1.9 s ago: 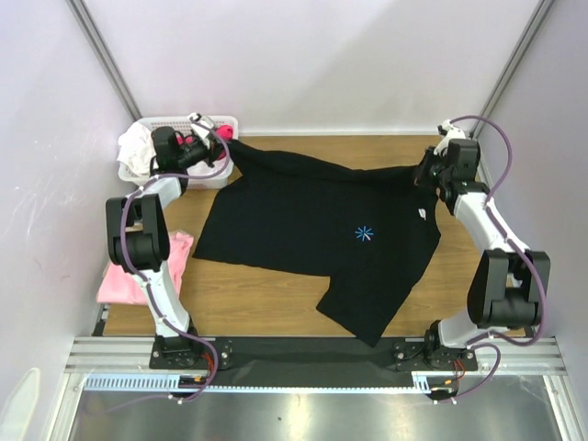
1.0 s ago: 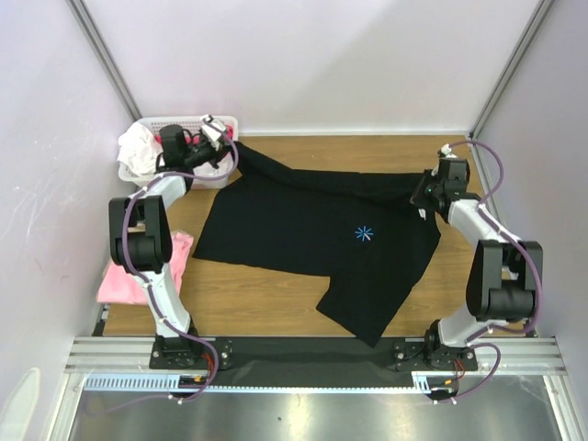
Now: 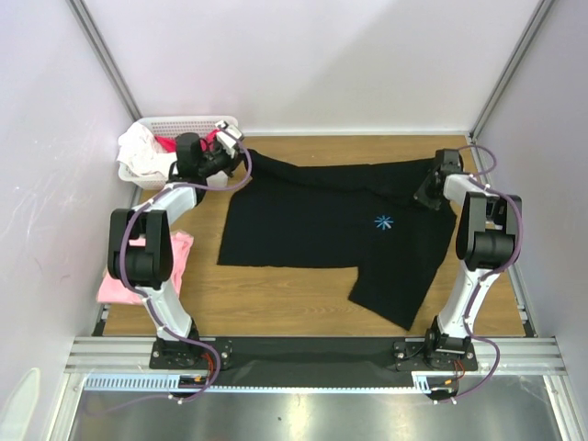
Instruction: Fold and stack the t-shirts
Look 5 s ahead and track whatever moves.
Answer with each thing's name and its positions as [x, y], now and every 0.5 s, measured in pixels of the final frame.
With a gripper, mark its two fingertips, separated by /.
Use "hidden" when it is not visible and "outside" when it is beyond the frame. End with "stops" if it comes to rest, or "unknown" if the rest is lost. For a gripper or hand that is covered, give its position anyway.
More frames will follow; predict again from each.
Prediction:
black t-shirt with blue star: [347, 225] [366, 223] [367, 212] [365, 205] [366, 210] [367, 213] [367, 221] stops
robot's left gripper: [249, 153]/[249, 153] [257, 158]/[257, 158] [254, 136]/[254, 136] [256, 121]/[256, 121] [259, 142]/[259, 142] [252, 146]/[252, 146] [253, 166]/[253, 166] [252, 172]/[252, 172] [251, 176]/[251, 176] [251, 180]/[251, 180] [251, 180]/[257, 198]
robot's right gripper: [418, 204]/[418, 204] [433, 197]/[433, 197] [443, 114]/[443, 114] [441, 113]/[441, 113] [438, 121]/[438, 121] [440, 123]/[440, 123] [433, 157]/[433, 157] [436, 172]/[436, 172] [440, 175]/[440, 175] [439, 183]/[439, 183] [426, 183]/[447, 188]

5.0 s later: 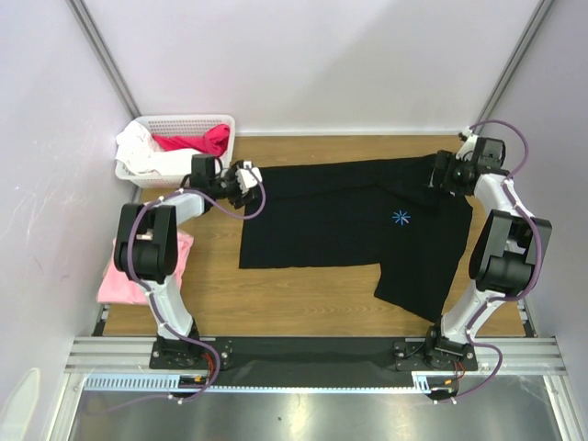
robot's left gripper: [252, 177]/[259, 196] [272, 148]/[291, 167] [272, 152]/[299, 161] [270, 157]/[297, 164] [269, 160]/[295, 168] [266, 163]/[293, 170] [258, 167]/[286, 172] [255, 173]/[281, 173] [268, 166]/[291, 162] [266, 181]/[288, 174] [255, 185]/[277, 177]
robot's right gripper: [425, 182]/[448, 187] [420, 161]/[440, 173] [399, 168]/[418, 178] [392, 174]/[411, 182] [399, 184]/[401, 185] [391, 195]/[394, 196] [378, 215]/[383, 217] [407, 179]/[424, 190] [432, 167]/[447, 177] [433, 170]/[447, 180] [432, 174]/[445, 184]

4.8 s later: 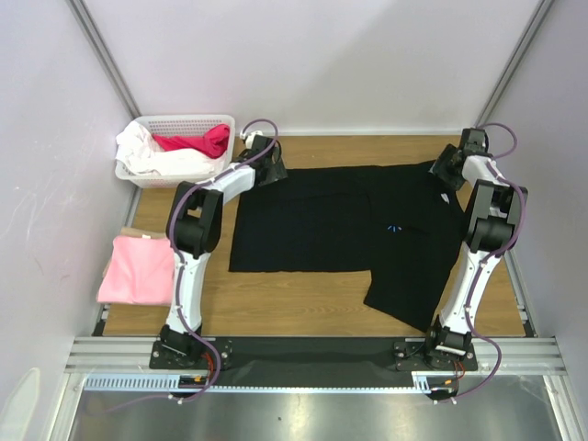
robot's left gripper: [259, 183]/[281, 175] [253, 186]/[275, 179] [252, 186]/[275, 182] [280, 157]/[305, 154] [307, 162]/[327, 164] [317, 185]/[331, 194] [318, 182]/[331, 190] [317, 190]/[330, 197] [317, 192]/[330, 199] [317, 192]/[331, 199] [322, 187]/[337, 193]
robot's right gripper: [431, 174]/[445, 184] [432, 173]/[444, 182] [425, 167]/[435, 175] [421, 176]/[431, 184] [421, 182]/[426, 186] [424, 183]/[424, 183] [425, 180]/[425, 180] [427, 177]/[427, 177] [420, 175]/[432, 187] [423, 179]/[433, 190] [417, 204]/[426, 214]

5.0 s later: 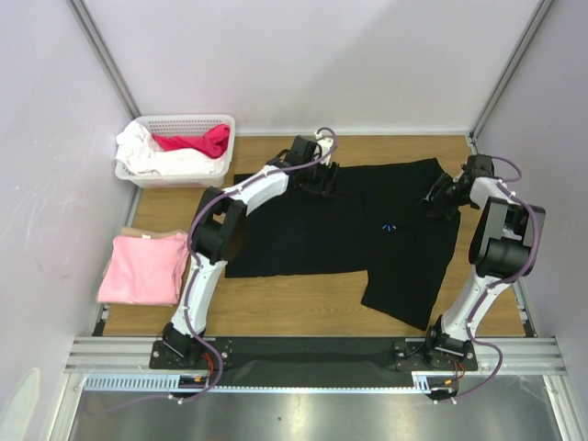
robot's left gripper: [323, 187]/[338, 193] [328, 190]/[344, 193] [339, 199]/[357, 196] [350, 202]/[367, 196] [363, 211]/[379, 203] [362, 221]/[376, 213] [365, 219]/[378, 212] [373, 217]/[373, 217] [367, 215]/[367, 215] [364, 219]/[364, 219] [365, 221]/[365, 221]
robot's right gripper: [417, 205]/[426, 215] [415, 217]/[425, 227] [417, 227]/[423, 233] [422, 226]/[422, 226] [426, 214]/[426, 214] [424, 219]/[424, 219] [424, 220]/[424, 220] [425, 220]/[425, 220] [426, 220]/[426, 220] [427, 223]/[427, 223] [425, 237]/[425, 237]

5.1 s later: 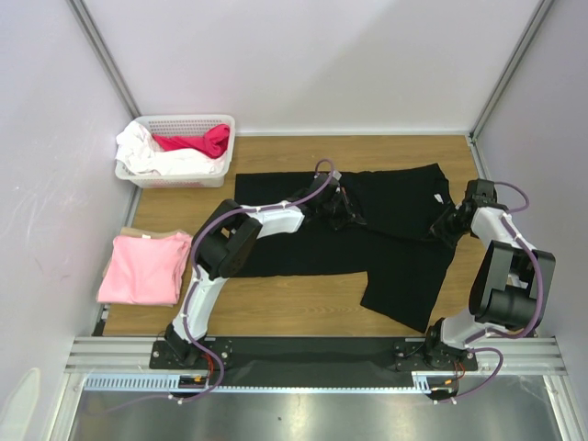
robot's left gripper: [365, 222]/[365, 222] [365, 220]/[365, 220] [358, 224]/[370, 218] [298, 167]/[316, 160] [287, 182]/[305, 176] [282, 190]/[301, 185] [280, 195]/[298, 189] [276, 195]/[294, 189] [287, 187]/[306, 189] [329, 172]/[345, 181] [323, 189]/[337, 200]
robot's right gripper: [424, 238]/[424, 238] [426, 233]/[426, 233] [417, 231]/[434, 247] [439, 157]/[453, 172] [431, 158]/[443, 170] [429, 168]/[439, 176] [432, 177]/[432, 177] [439, 179]/[439, 179] [434, 172]/[441, 180] [432, 186]/[439, 196] [425, 205]/[432, 215]

